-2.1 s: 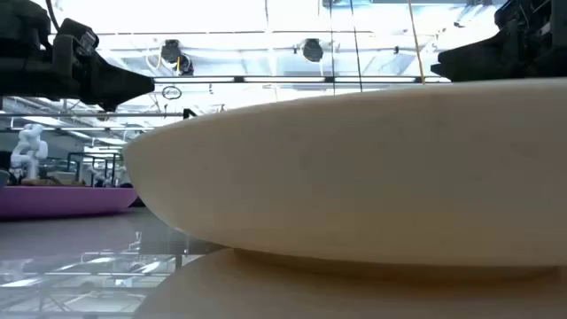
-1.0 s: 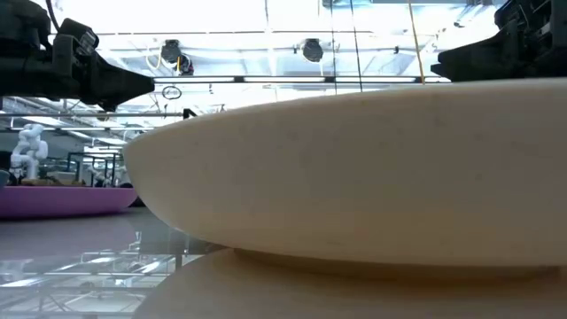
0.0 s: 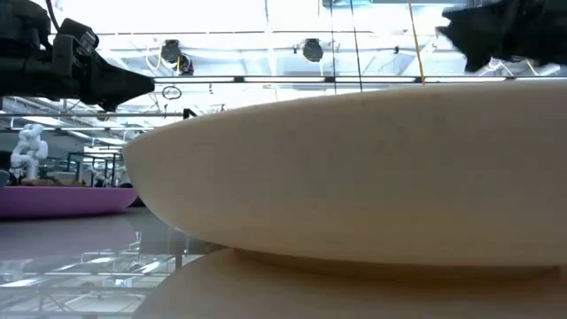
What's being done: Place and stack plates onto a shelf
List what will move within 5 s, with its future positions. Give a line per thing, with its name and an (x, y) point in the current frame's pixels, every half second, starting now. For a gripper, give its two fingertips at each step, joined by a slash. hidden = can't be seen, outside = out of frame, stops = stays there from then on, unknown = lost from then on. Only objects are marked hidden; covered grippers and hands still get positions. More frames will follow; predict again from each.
robot's right gripper: (440, 28)/(433, 38) (451, 2)/(450, 14) (444, 23)/(449, 32) (429, 58)/(435, 64) (408, 61)/(417, 61) (415, 127)/(422, 129) (437, 184)/(445, 183) (434, 210)/(442, 208) (436, 213)/(440, 212) (438, 211)/(438, 211) (437, 202)/(437, 202)

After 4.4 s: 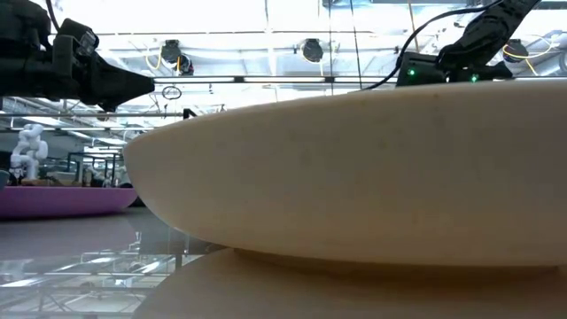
dark grey plate: hidden hidden hidden (398, 81) (332, 90) hidden hidden hidden hidden hidden hidden
robot's right gripper: (438, 211)/(438, 211) (438, 208)/(438, 208) (434, 153)/(434, 153) (395, 89)/(395, 89) (314, 83)/(314, 83) (324, 129)/(324, 129) (327, 121)/(328, 121) (319, 116)/(320, 116) (311, 108)/(314, 110) (317, 66)/(321, 70) (328, 39)/(328, 47)

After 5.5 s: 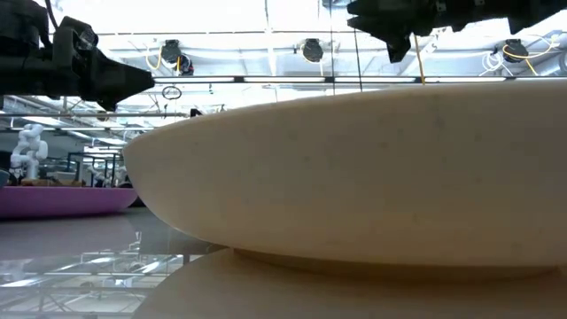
purple plate: (58, 202) (58, 202) (58, 202) (58, 202) (58, 202) (58, 202) (58, 202) (58, 202) (58, 202) (80, 185) (102, 169)
robot's left gripper: (155, 84)/(152, 77) (155, 73)/(151, 60) (150, 39)/(147, 27) (153, 94)/(155, 88) (154, 106)/(150, 100) (131, 118)/(123, 114) (96, 160)/(88, 159) (107, 156)/(99, 153) (102, 184)/(94, 185) (98, 211)/(91, 217) (93, 189)/(93, 189)
robot's right gripper: (344, 18)/(342, 29) (349, 27)/(348, 39) (350, 29)/(348, 40) (350, 29)/(348, 40) (350, 29)/(348, 41) (350, 29)/(348, 41) (350, 29)/(348, 40) (351, 27)/(349, 39) stops

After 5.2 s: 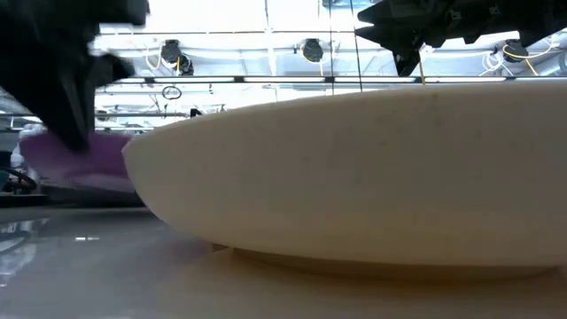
purple plate: (111, 162) (198, 69) (284, 52) (320, 65) hidden hidden hidden hidden hidden hidden hidden
robot's left gripper: (83, 144)/(83, 144) (166, 50)/(165, 50) (292, 37)/(292, 37) (313, 71)/(313, 71) (329, 87)/(328, 88) (326, 87)/(325, 92) (281, 7)/(283, 4) outside (208, 12)/outside (209, 15)/(204, 1) (215, 27)/(210, 14)
robot's right gripper: (354, 26)/(351, 39) (353, 24)/(351, 37) outside outside outside outside outside outside/(357, 8) (334, 43)/(332, 49) (376, 143)/(369, 143) (398, 202)/(381, 192)

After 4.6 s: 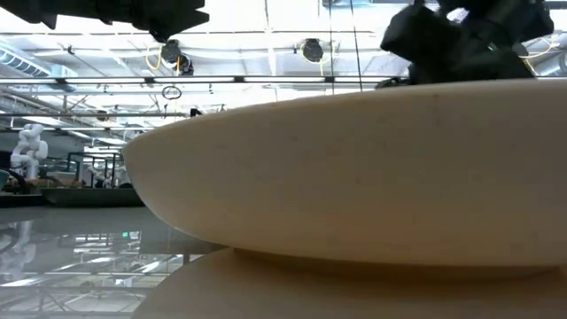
pink plate: hidden hidden hidden hidden hidden hidden hidden hidden hidden (308, 97) (317, 71)
robot's left gripper: (210, 17)/(204, 4) (217, 28)/(212, 16) (219, 28)/(215, 16) (219, 28)/(215, 15) (219, 30)/(215, 16) (219, 34)/(214, 19) stops
robot's right gripper: (386, 160)/(376, 158) (394, 201)/(377, 190) (394, 212)/(380, 201) (391, 210)/(377, 199) (391, 210)/(377, 199) (381, 201)/(368, 191) (382, 201)/(368, 191) (392, 213)/(379, 203) (387, 208)/(379, 202) (348, 136)/(348, 136) (309, 54)/(309, 54)

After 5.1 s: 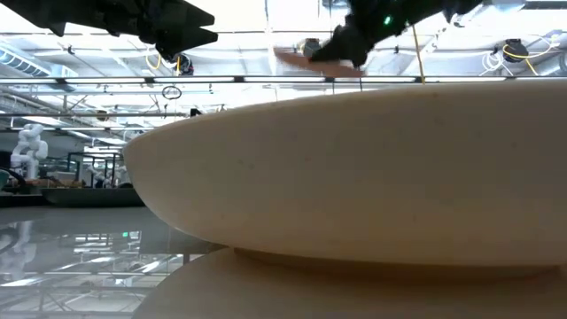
dark green plate: (99, 197) (99, 197) (99, 197) (99, 197) (99, 197) (110, 190) (183, 91) (268, 61) (325, 81) (338, 95) hidden
pink plate: (319, 64) (328, 96) hidden hidden hidden hidden hidden hidden hidden hidden hidden
robot's left gripper: (218, 37)/(214, 21) (218, 38)/(214, 23) (192, 102)/(194, 99) (146, 164)/(149, 167) (132, 190)/(139, 198) (127, 191)/(127, 191) (175, 85)/(175, 85) (276, 43)/(276, 43) (329, 80)/(329, 82) (335, 72)/(337, 78) (286, 15)/(293, 16)
robot's right gripper: (310, 67)/(310, 67) (323, 99)/(324, 99) (323, 86)/(327, 87) (321, 13)/(324, 19) outside/(321, 6) (322, 21)/(324, 26) (321, 18)/(323, 24) outside outside outside outside

